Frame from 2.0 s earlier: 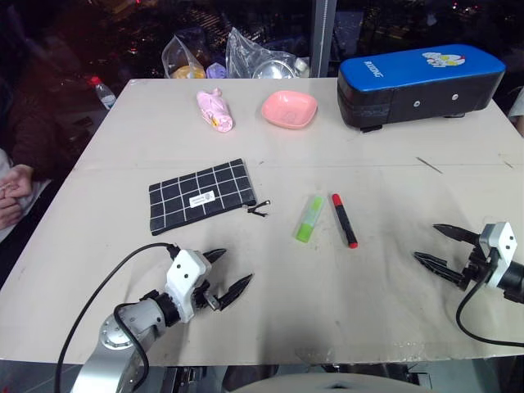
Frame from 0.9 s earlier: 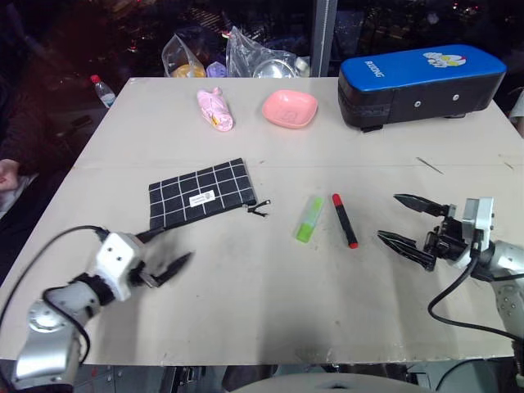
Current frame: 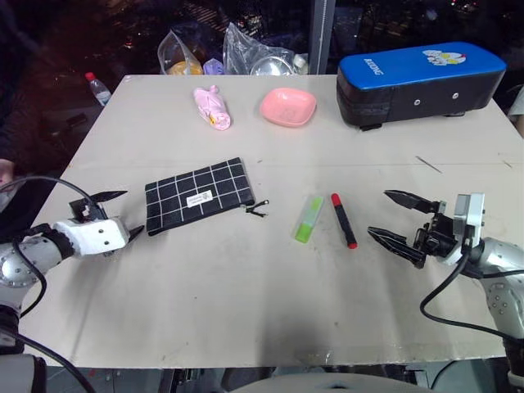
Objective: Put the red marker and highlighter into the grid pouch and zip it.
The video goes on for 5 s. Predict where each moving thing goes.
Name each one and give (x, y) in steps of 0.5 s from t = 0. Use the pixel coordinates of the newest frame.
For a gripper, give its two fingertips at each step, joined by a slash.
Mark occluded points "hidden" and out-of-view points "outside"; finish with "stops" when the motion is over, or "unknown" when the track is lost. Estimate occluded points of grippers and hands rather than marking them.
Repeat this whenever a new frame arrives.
black grid pouch: (201, 196) (219, 190) (229, 183) (238, 174) (239, 172) (239, 174) (253, 172) (268, 171) (281, 173) stops
left gripper: (128, 192)/(145, 226) (177, 186)/(190, 221) (197, 182)/(211, 216) (216, 169)/(227, 199) (232, 170)/(234, 175) (236, 172)/(237, 177) (248, 175)/(250, 179) (261, 177)/(263, 180) (273, 183)/(275, 185) stops
right gripper: (384, 192)/(367, 228) (382, 192)/(366, 228) (382, 192)/(365, 229) (381, 193)/(363, 231) (380, 192)/(363, 228) (378, 193)/(361, 230) (366, 177)/(345, 208) (353, 161)/(329, 186) (339, 151)/(314, 168) (317, 153)/(314, 157) (313, 159)/(311, 163)

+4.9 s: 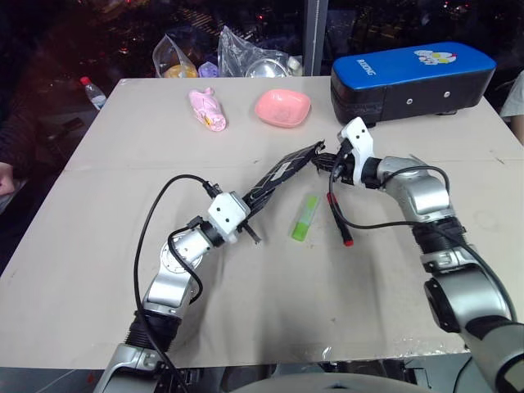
black grid pouch: (281, 174) (286, 169) (291, 171) (299, 176) (303, 182) (301, 180) (300, 178) (298, 176) (297, 173) (297, 169) (297, 169)
red and black marker: (345, 221) (345, 221) (345, 221) (345, 221) (345, 221) (345, 221) (345, 221) (345, 221) (345, 221) (350, 217) (375, 195)
left gripper: (273, 185)/(276, 188) (279, 188)/(282, 190) (268, 167)/(270, 170) (283, 174)/(286, 177) stops
right gripper: (314, 156)/(312, 160) (309, 170)/(308, 174) (308, 172)/(306, 176) (286, 178)/(284, 182) (275, 189)/(274, 193) (299, 177)/(298, 181) (322, 165)/(321, 169) (312, 160)/(308, 180) (314, 167)/(305, 200) (365, 206)/(350, 233) (388, 198)/(382, 209)

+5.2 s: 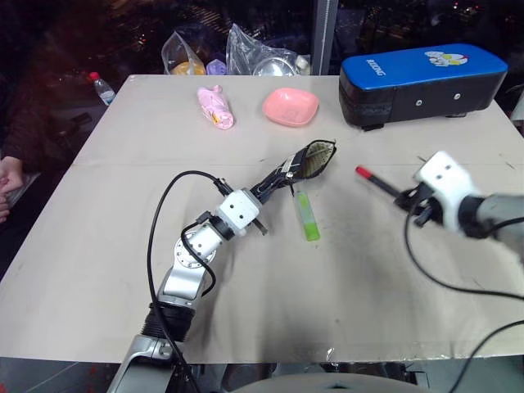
black grid pouch: (296, 169) (300, 167) (300, 166) (300, 168) (315, 170) (313, 164) (305, 154) (299, 152) (293, 150) (299, 154) (318, 164)
red and black marker: (385, 187) (357, 166) (356, 157) (360, 146) (327, 170) hidden hidden hidden hidden hidden hidden
green highlighter: (306, 216) (306, 216) (306, 216) (306, 216) (306, 216) (306, 216) (309, 215) (325, 207) (341, 199) (372, 170) (364, 149)
left gripper: (280, 176)/(282, 179) (288, 179)/(291, 181) (288, 180)/(291, 183) (288, 180)/(291, 183) (299, 181)/(300, 184) (295, 171)/(297, 174) (288, 161)/(289, 164) (281, 159)/(283, 162) (275, 157)/(277, 160) (281, 161)/(283, 164) (300, 173)/(301, 176)
right gripper: (397, 195)/(395, 200) (367, 163)/(367, 168) (366, 152)/(367, 157) (373, 140)/(373, 146) (332, 165)/(333, 171) (336, 151)/(331, 178) (345, 137)/(333, 182) (351, 161)/(342, 191) (357, 184)/(352, 199) (383, 172)/(380, 179) (377, 144)/(377, 155)

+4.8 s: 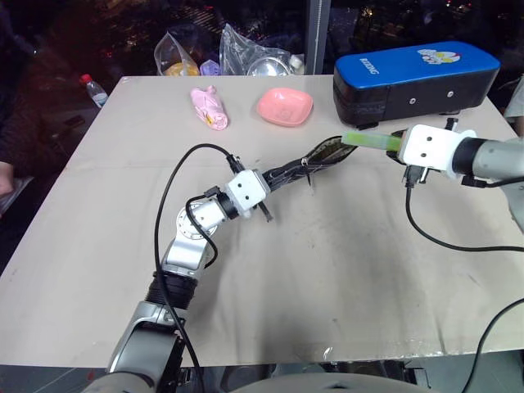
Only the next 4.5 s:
black grid pouch: (311, 162) (328, 168) (342, 177) (345, 178) (347, 180) (347, 181) (346, 185) (333, 190) (320, 196) (315, 198)
green highlighter: (373, 141) (350, 161) (336, 181) (335, 182) (334, 184) (334, 185) hidden hidden hidden hidden
left gripper: (293, 169)/(295, 172) (309, 179)/(311, 183) (325, 184)/(327, 188) (327, 186)/(329, 190) (328, 189)/(329, 192) (327, 190)/(329, 194) (323, 194)/(326, 199) (293, 203)/(305, 218) (263, 212)/(283, 236) (241, 222)/(264, 246)
right gripper: (389, 138)/(387, 149) (359, 153)/(361, 164) (348, 160)/(347, 188) (350, 187)/(338, 208) (341, 193)/(323, 210) (336, 193)/(334, 198) (368, 187)/(365, 193) (390, 196)/(381, 211) (412, 206)/(397, 229) (425, 213)/(408, 239)

